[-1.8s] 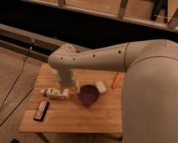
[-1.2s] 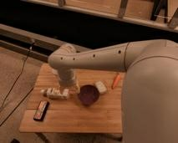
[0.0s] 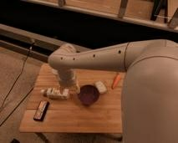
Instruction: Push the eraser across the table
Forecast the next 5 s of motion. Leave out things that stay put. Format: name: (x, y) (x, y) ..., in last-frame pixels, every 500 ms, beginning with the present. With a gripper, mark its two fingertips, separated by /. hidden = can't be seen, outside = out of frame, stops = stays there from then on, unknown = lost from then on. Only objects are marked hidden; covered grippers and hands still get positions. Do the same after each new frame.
black eraser with orange label: (41, 111) (41, 111) (41, 111) (41, 111) (41, 111) (41, 111) (41, 111) (41, 111) (41, 111) (43, 111) (50, 109)
robot's right gripper: (62, 94)/(79, 92) (62, 95)/(79, 93) (56, 102)/(72, 96) (49, 106)/(65, 98) (42, 108)/(57, 100) (39, 109)/(54, 100) (35, 112)/(49, 102) (34, 115)/(48, 104) (34, 113)/(48, 103) (39, 111)/(53, 102) (46, 110)/(59, 101)

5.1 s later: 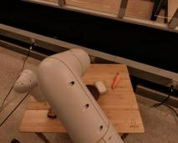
black eraser with orange label: (52, 109) (61, 109) hidden hidden hidden (76, 106) stops
robot's right gripper: (48, 109)/(61, 101) (56, 110)/(69, 102) (64, 111)/(77, 104) (71, 112)/(84, 105) (70, 110)/(83, 103) (62, 107)/(76, 100) (61, 105)/(68, 101) (67, 103)/(68, 102) (70, 101)/(71, 101) (72, 100)/(73, 99) (72, 100)/(73, 99)

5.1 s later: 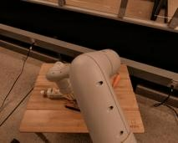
black eraser with orange label: (76, 106) (76, 108) (77, 110) (78, 112) (79, 116) (80, 121) stops
robot's right gripper: (73, 100)/(74, 100) (73, 103)/(74, 103) (75, 107)/(76, 106) (79, 110)/(80, 110) (79, 114)/(80, 113) (80, 118)/(81, 118) (79, 118)/(80, 118) (77, 114)/(78, 114) (73, 116)/(74, 115) (70, 120)/(71, 120) (69, 125)/(70, 124)

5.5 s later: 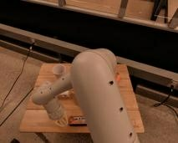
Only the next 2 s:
black eraser with orange label: (80, 121) (82, 121) (85, 122) (88, 123) (91, 123)
robot's right gripper: (65, 127)/(66, 126) (67, 124)/(69, 123) (72, 122)/(73, 121) (77, 122)/(78, 121) (80, 123)/(81, 122)

